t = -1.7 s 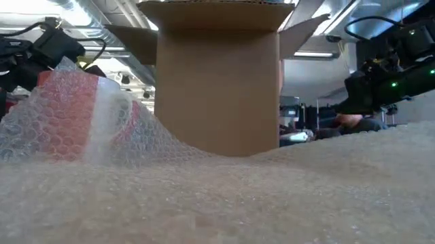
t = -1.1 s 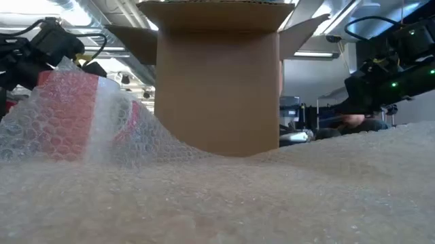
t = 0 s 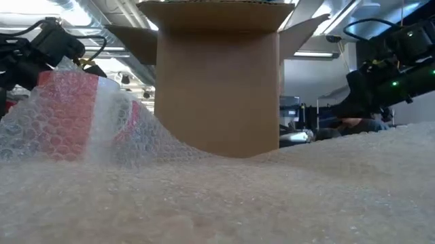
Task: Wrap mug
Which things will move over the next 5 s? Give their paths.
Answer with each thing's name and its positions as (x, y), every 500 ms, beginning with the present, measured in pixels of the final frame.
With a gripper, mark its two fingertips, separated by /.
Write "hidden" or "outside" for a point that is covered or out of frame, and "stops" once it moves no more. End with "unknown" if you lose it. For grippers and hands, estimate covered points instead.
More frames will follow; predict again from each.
left gripper: (107, 104)/(97, 105) (107, 104)/(97, 105) (107, 104)/(97, 105) (103, 101)/(93, 100) (107, 93)/(98, 91) (112, 83)/(106, 81) (118, 74)/(113, 70) (111, 72)/(111, 63) (104, 70)/(108, 56) (98, 74)/(106, 59) (93, 81)/(105, 70)
right gripper: (329, 114)/(325, 116) (329, 114)/(325, 116) (329, 114)/(325, 116) (336, 107)/(338, 108) (337, 92)/(345, 98) (336, 75)/(350, 89) (336, 58)/(355, 79) stops

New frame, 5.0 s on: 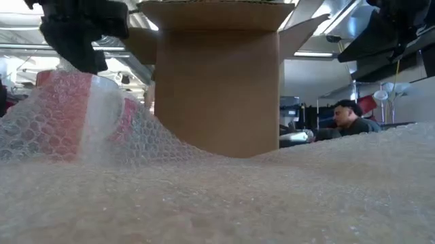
red and white mug: (81, 117) (78, 117) (75, 118) (71, 119) (70, 112) (80, 80) (126, 57) (203, 75) (279, 93) (284, 102) (262, 101)
bubble wrap sheet: (214, 180) (214, 180) (214, 180) (214, 180) (214, 180) (217, 185) (220, 191) stops
left gripper: (93, 81)/(105, 70) (88, 84)/(100, 74) (84, 88)/(96, 78) (79, 91)/(91, 83) (80, 83)/(89, 78) (84, 50)/(92, 47) (115, 26)/(120, 24) (177, 45)/(177, 43) (239, 64)/(235, 62) (241, 80)/(236, 76) (224, 83)/(220, 78)
right gripper: (336, 58)/(355, 79) (336, 58)/(355, 79) (336, 58)/(355, 79) (336, 58)/(355, 79) (336, 58)/(355, 79) (343, 66)/(356, 86) (354, 81)/(360, 99) (359, 93)/(366, 103) (364, 104)/(372, 107) (371, 108)/(378, 108) (374, 107)/(380, 107)

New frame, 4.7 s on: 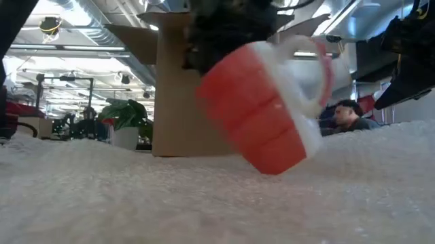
red and white mug: (266, 103) (260, 100) (253, 98) (255, 102) (272, 115) (268, 114) (269, 115) (271, 117) stops
left gripper: (226, 86)/(222, 81) (223, 81)/(218, 76) (219, 75)/(215, 71) (224, 76)/(220, 73) (239, 87)/(235, 83) (231, 90)/(224, 87) (216, 72)/(206, 67) (195, 40)/(184, 31) (174, 64)/(156, 55) (154, 102)/(126, 94) (146, 119)/(109, 115)
right gripper: (374, 107)/(381, 107) (374, 106)/(380, 107) (373, 106)/(380, 106) (373, 105)/(379, 106) (373, 105)/(379, 106) (376, 107)/(382, 107) (384, 99)/(391, 99) (395, 87)/(404, 85) outside outside outside

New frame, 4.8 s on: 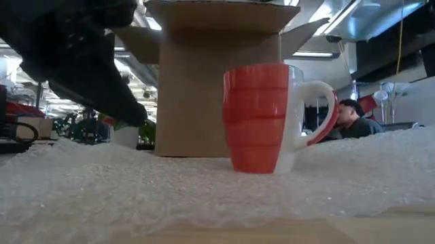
bubble wrap sheet: (215, 184) (215, 184) (215, 184) (215, 184) (215, 184) (215, 184) (217, 183) (231, 174) (241, 165) (246, 154) (252, 146)
left gripper: (141, 125)/(109, 117) (152, 111)/(109, 114) (162, 98)/(110, 111) (171, 87)/(110, 109) (170, 87)/(108, 110) (170, 87)/(106, 112) (169, 87)/(105, 112) (165, 85)/(102, 112) (164, 85)/(101, 111) (153, 81)/(94, 110) (145, 78)/(88, 109)

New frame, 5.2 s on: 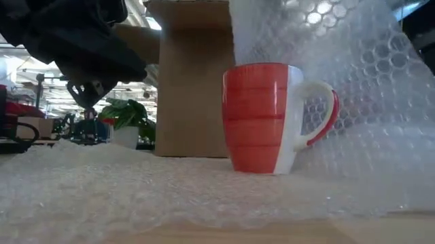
bubble wrap sheet: (256, 142) (254, 137) (253, 132) (250, 131) (247, 135) (245, 139) (242, 140) (247, 135) (249, 136) (242, 147) (234, 157)
left gripper: (144, 77)/(87, 108) (141, 85)/(85, 110) (139, 92)/(82, 112) (146, 93)/(89, 109) (167, 84)/(109, 100) (187, 75)/(129, 91) (194, 58)/(135, 87) (216, 42)/(155, 75) (211, 45)/(158, 60) (225, 55)/(161, 75) (197, 59)/(137, 83)
right gripper: outside outside outside (258, 25)/(268, 25) (266, 46)/(275, 46) (274, 67)/(283, 67) (273, 77)/(282, 77) (253, 45)/(266, 43) outside (250, 28)/(262, 26) (252, 54)/(263, 53)

